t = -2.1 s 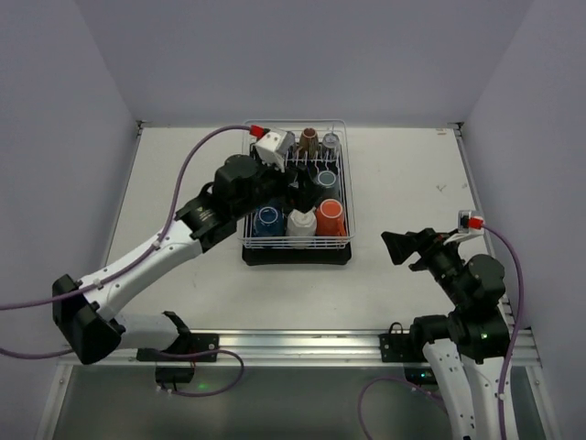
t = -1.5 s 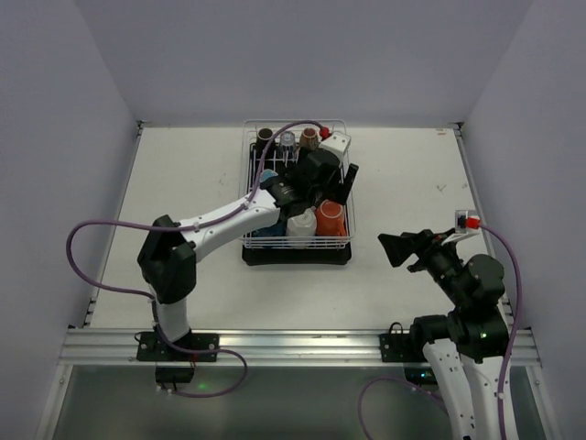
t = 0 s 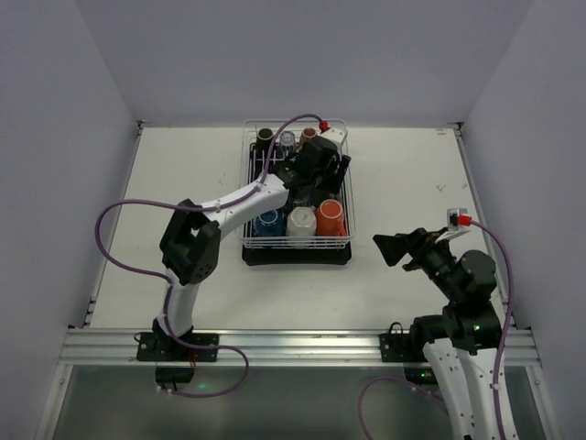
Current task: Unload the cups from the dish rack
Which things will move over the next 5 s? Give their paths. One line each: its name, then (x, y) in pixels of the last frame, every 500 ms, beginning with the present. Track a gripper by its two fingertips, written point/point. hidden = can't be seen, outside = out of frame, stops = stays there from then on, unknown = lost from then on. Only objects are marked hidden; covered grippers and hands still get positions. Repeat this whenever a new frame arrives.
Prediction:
grey-green mug: (325, 187) (329, 164) (332, 149) (331, 170) (339, 189) (355, 200) (357, 203) (374, 193) (394, 181) (391, 178) (389, 176)
robot's left gripper: (315, 171)/(338, 180) (310, 148)/(334, 155) (308, 125)/(334, 130) (311, 156)/(328, 165) (329, 174)/(338, 188) (343, 185)/(351, 201) (318, 175)/(337, 196) (252, 197)/(282, 213) (220, 217)/(252, 230) stops
robot's right gripper: (376, 235)/(394, 234) (368, 220)/(381, 223) (352, 208)/(361, 209) (361, 199)/(367, 200) (359, 198)/(358, 198) (360, 199)/(360, 199) (358, 205)/(358, 205) (379, 164)/(382, 165) (385, 175)/(388, 175) (377, 170)/(379, 171) (374, 167)/(385, 168)

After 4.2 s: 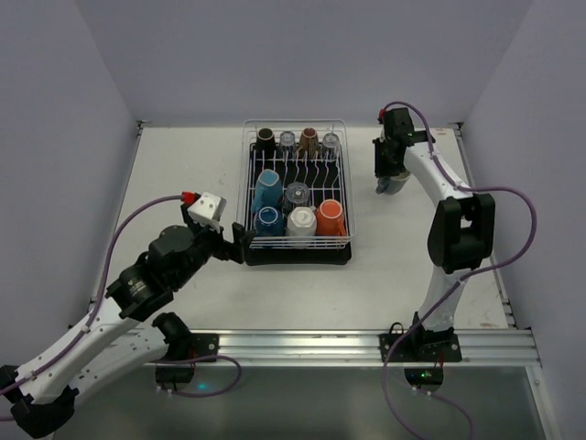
light blue mug: (267, 189) (267, 189) (267, 189) (267, 189) (267, 189) (267, 189) (266, 189) (270, 177) (282, 178) (297, 192) (312, 200)
robot's left gripper: (221, 219)/(254, 233) (222, 216)/(253, 228) (227, 208)/(259, 219) (249, 179)/(282, 186) (258, 171)/(287, 177) (258, 176)/(284, 182) (260, 177)/(280, 182) (254, 157)/(276, 161) (265, 162)/(284, 164) (286, 182)/(297, 183) (277, 181)/(290, 186)
robot's right gripper: (380, 174)/(383, 174) (378, 173)/(381, 173) (369, 162)/(393, 164) (362, 164)/(389, 164) (360, 208)/(383, 204) (359, 211)/(382, 206) (358, 211)/(381, 206) (340, 204)/(356, 202) (311, 201)/(321, 199) (296, 198)/(299, 195) (305, 203)/(304, 202)

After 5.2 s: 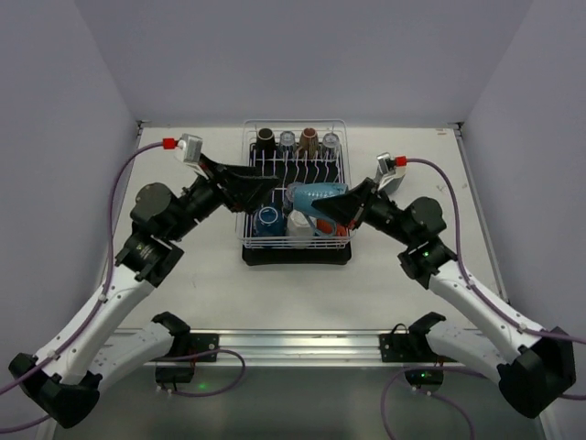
light blue mug: (320, 203) (447, 173) (439, 177) (430, 181) (427, 178) stops
dark blue mug: (268, 224) (268, 224) (268, 224) (268, 224) (268, 224) (268, 224) (268, 224) hidden hidden (271, 209) (283, 197)
robot's left gripper: (257, 169)/(277, 178) (223, 216)/(252, 228) (222, 218)/(251, 231) (223, 219)/(252, 232) (226, 220)/(255, 233) (244, 209)/(273, 221) (252, 218)/(280, 229) (258, 214)/(286, 225) (258, 213)/(283, 222) (253, 195)/(281, 203) (267, 179)/(294, 185)
robot's right gripper: (315, 202)/(315, 202) (435, 150)/(438, 151) (427, 165)/(430, 166) (417, 175)/(419, 176) (416, 160)/(430, 166) (402, 173)/(416, 179) (380, 208)/(392, 208) (374, 217)/(385, 216) (367, 221)/(380, 218) (338, 220)/(348, 216) (310, 218)/(317, 214)

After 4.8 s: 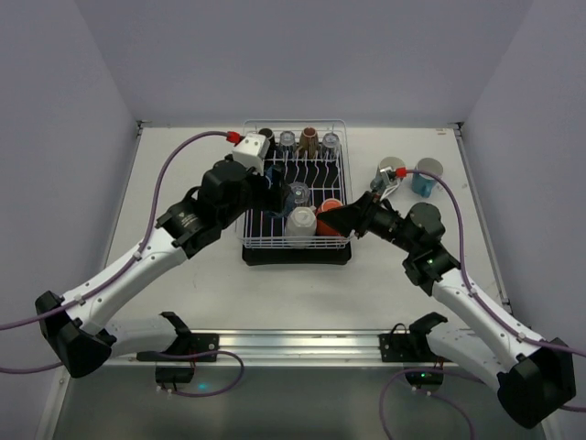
dark blue mug: (277, 194) (293, 201) (301, 204) (315, 217) (362, 218) (392, 218) (387, 214) stops
robot's left gripper: (261, 181)/(289, 188) (278, 186)/(300, 192) (284, 190)/(299, 194) (259, 181)/(282, 192) (232, 215)/(263, 227) (229, 217)/(259, 232) (240, 222)/(269, 239) (262, 218)/(289, 233) (284, 217)/(312, 232) (289, 213)/(317, 228) (295, 212)/(318, 223)
robot's right gripper: (319, 215)/(327, 212) (306, 214)/(311, 210) (293, 215)/(292, 214) (306, 224)/(306, 223) (373, 197)/(376, 197) (380, 215)/(383, 216) (373, 208)/(376, 209) (368, 204)/(383, 205) (369, 195)/(396, 200) (360, 216)/(383, 217) (356, 218)/(378, 217)

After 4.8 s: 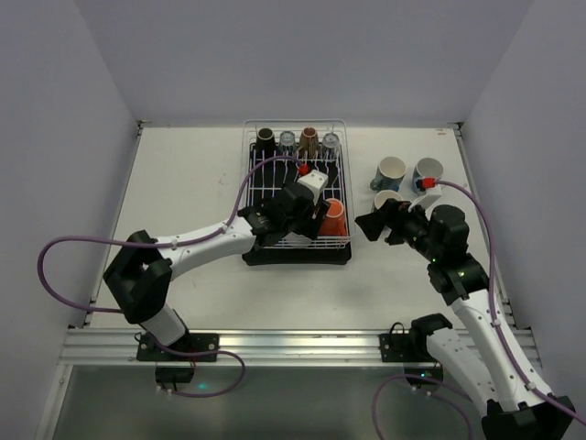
white mug: (301, 225) (295, 213) (293, 204) (302, 205) (310, 213) (343, 209) (409, 201) (428, 215) (422, 218) stops
robot's left gripper: (295, 212)/(319, 224) (283, 199)/(308, 209) (274, 185)/(301, 192) (287, 196)/(307, 201) (293, 196)/(305, 200) (259, 189)/(284, 202) (236, 219)/(266, 234) (238, 223)/(267, 240) (241, 224)/(269, 241) (239, 223)/(268, 240) (232, 219)/(262, 234)
robot's right gripper: (358, 218)/(380, 217) (337, 219)/(353, 216) (315, 222)/(325, 219) (302, 230)/(307, 223) (306, 225)/(306, 223) (322, 218)/(324, 217) (421, 194)/(425, 196) (416, 207)/(420, 209) (408, 208)/(416, 212) (403, 184)/(429, 193) (322, 218)/(348, 207)

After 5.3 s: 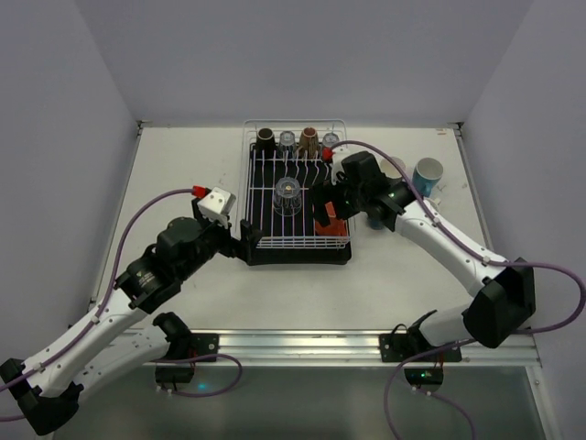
orange mug: (331, 218) (331, 218) (328, 218) (311, 184) (310, 205) (302, 209) (288, 193) (227, 147) (185, 162) (174, 174) (173, 175)
robot's left gripper: (231, 218)/(261, 233) (230, 218)/(260, 232) (230, 218)/(260, 232) (252, 217)/(278, 231) (282, 209)/(298, 219) (299, 209)/(306, 217) (299, 208)/(301, 210) (245, 127)/(249, 127) (190, 157)/(193, 155) (183, 168)/(185, 167) (170, 173)/(193, 166)
robot's right gripper: (316, 216)/(343, 203) (316, 219)/(342, 206) (316, 216)/(337, 207) (306, 175)/(329, 172) (312, 199)/(326, 198) (306, 203)/(312, 201) (305, 204)/(307, 204) (322, 217)/(333, 212) (323, 231)/(341, 226) (320, 233)/(340, 227) (319, 222)/(341, 218)

